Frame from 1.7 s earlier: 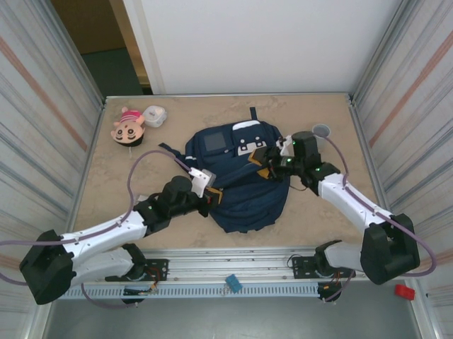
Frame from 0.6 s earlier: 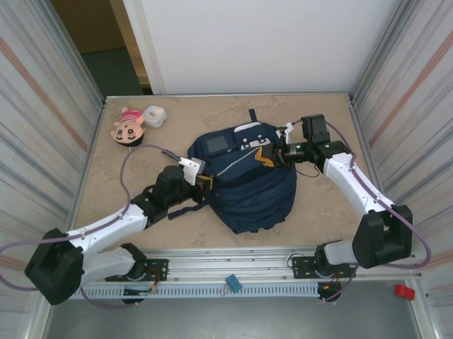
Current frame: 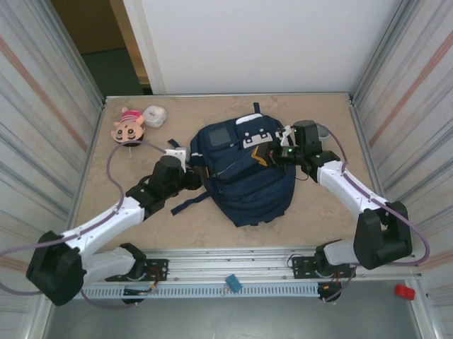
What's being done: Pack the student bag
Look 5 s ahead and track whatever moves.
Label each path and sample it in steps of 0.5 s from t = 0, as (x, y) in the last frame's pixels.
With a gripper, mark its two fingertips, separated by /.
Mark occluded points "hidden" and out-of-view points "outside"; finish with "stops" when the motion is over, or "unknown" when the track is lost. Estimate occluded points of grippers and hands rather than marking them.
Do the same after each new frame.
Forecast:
small clear plastic case: hidden hidden (147, 202) (147, 202) (147, 202) (147, 202) (147, 202) (147, 202) (147, 202) (147, 202) (162, 200)
robot's left gripper: (191, 170)/(204, 169) (158, 192)/(173, 180) (137, 218)/(150, 196) (140, 215)/(152, 196) (140, 214)/(150, 195) (144, 211)/(150, 197) (152, 206)/(156, 193) (140, 217)/(145, 198) (138, 215)/(146, 196) (139, 211)/(147, 195) (142, 210)/(146, 198)
robot's right gripper: (253, 154)/(254, 155) (251, 159)/(263, 168) (265, 169)/(282, 176) (266, 174)/(283, 180) (265, 174)/(282, 179) (264, 175)/(281, 180) (252, 175)/(267, 178) (236, 176)/(250, 177) stops

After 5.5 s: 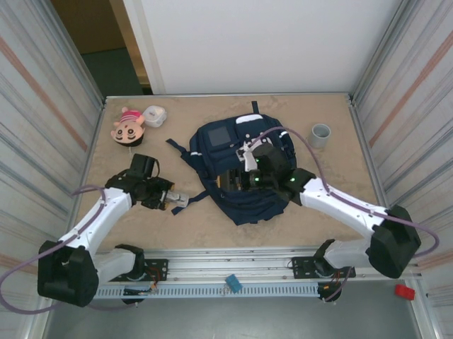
small clear plastic case: (176, 198) (184, 194) (192, 189) (194, 188) (212, 177) (251, 155) (276, 159) (289, 162) (293, 164) stops
robot's left gripper: (167, 201)/(171, 190) (183, 198)/(186, 186) (188, 193)/(190, 181) (190, 192)/(193, 178) (190, 196)/(194, 175) (172, 187)/(183, 171) (160, 162)/(179, 159) (212, 165)/(220, 184) (247, 170)/(247, 190) (251, 167)/(252, 185) (247, 165)/(249, 175)
robot's right gripper: (219, 181)/(231, 181) (199, 194)/(211, 192) (194, 194)/(202, 192) (197, 192)/(200, 191) (216, 188)/(219, 188) (258, 164)/(260, 165) (280, 166)/(282, 168) (294, 170)/(296, 172) (296, 174)/(299, 176) stops

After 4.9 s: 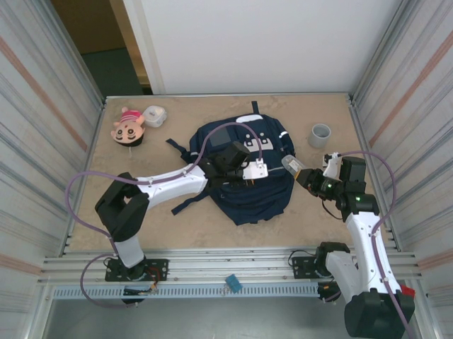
small clear plastic case: (294, 166) (284, 171) (274, 177) (251, 175) (256, 169) (253, 162) (256, 163) (258, 164) hidden hidden hidden
robot's left gripper: (247, 163)/(250, 177) (247, 164)/(247, 164) (245, 155)/(245, 156) (245, 154)/(245, 154) (245, 154)/(245, 155) (247, 157)/(247, 157) (246, 157)/(247, 158) (247, 157)/(247, 158) (245, 167)/(246, 167) (247, 171)/(247, 171) (241, 171)/(247, 184)
robot's right gripper: (297, 176)/(300, 178) (301, 179)/(303, 182) (280, 184)/(282, 187) (256, 177)/(261, 182) (265, 167)/(266, 171) (259, 158)/(260, 162) (267, 161)/(269, 167) (273, 161)/(274, 167) (277, 159)/(282, 171) (259, 160)/(263, 171) (259, 161)/(259, 162)

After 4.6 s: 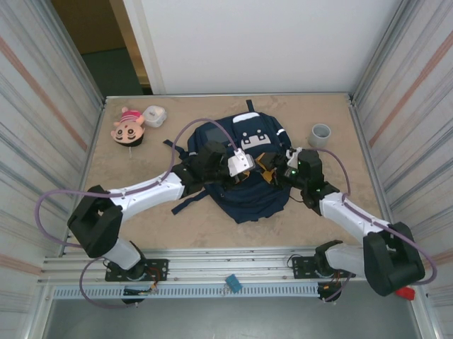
robot's left gripper: (247, 171)/(247, 171) (233, 172)/(240, 187) (203, 171)/(214, 181) (217, 183)/(219, 187) (219, 185)/(219, 185) (220, 186)/(221, 186) (226, 194)/(226, 194) (237, 195)/(237, 196) (235, 195)/(235, 196) (237, 198)/(237, 198) (240, 198)/(240, 198)
robot's right gripper: (258, 159)/(262, 169) (259, 161)/(260, 162) (263, 159)/(263, 160) (262, 158)/(263, 160) (256, 165)/(261, 172) (250, 175)/(253, 179) (248, 176)/(249, 177) (246, 171)/(251, 176) (282, 167)/(291, 176) (269, 174)/(276, 181) (266, 176)/(269, 181)

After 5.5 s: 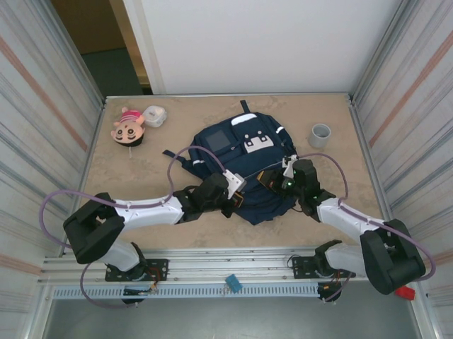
robot's left gripper: (240, 197)/(241, 198) (242, 198)/(242, 199) (245, 194)/(245, 195) (247, 191)/(247, 191) (247, 192)/(247, 192) (247, 192)/(247, 192) (248, 194)/(248, 194) (248, 190)/(255, 196) (226, 177)/(233, 196) (233, 186)/(233, 203) (241, 185)/(241, 194)
robot's right gripper: (259, 177)/(260, 177) (251, 175)/(251, 176) (250, 177)/(253, 179) (268, 177)/(273, 184) (266, 174)/(269, 180) (264, 172)/(265, 175) (259, 173)/(259, 173) (260, 176)/(260, 176) (266, 178)/(267, 179) stops

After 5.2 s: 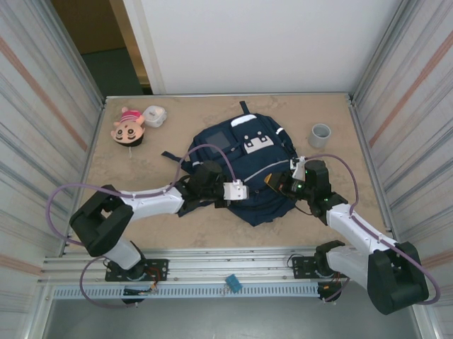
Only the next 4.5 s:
navy blue backpack: (246, 166) (241, 175) (234, 178) (234, 178) (234, 178) (234, 178) (234, 178) (229, 182) (226, 184) (226, 184)
robot's left gripper: (241, 190)/(242, 192) (235, 204)/(236, 205) (232, 204)/(232, 205) (232, 204)/(232, 204) (232, 204)/(233, 204) (232, 204)/(233, 205) (232, 202)/(232, 203) (221, 199)/(221, 200) (202, 190)/(212, 203) (231, 195)/(236, 210)
robot's right gripper: (267, 179)/(267, 180) (257, 185)/(258, 185) (258, 191)/(265, 192) (261, 204)/(268, 203) (250, 205)/(257, 204) (246, 208)/(251, 207) (252, 203)/(253, 203) (267, 198)/(267, 198) (251, 209)/(251, 209) (248, 210)/(248, 210)

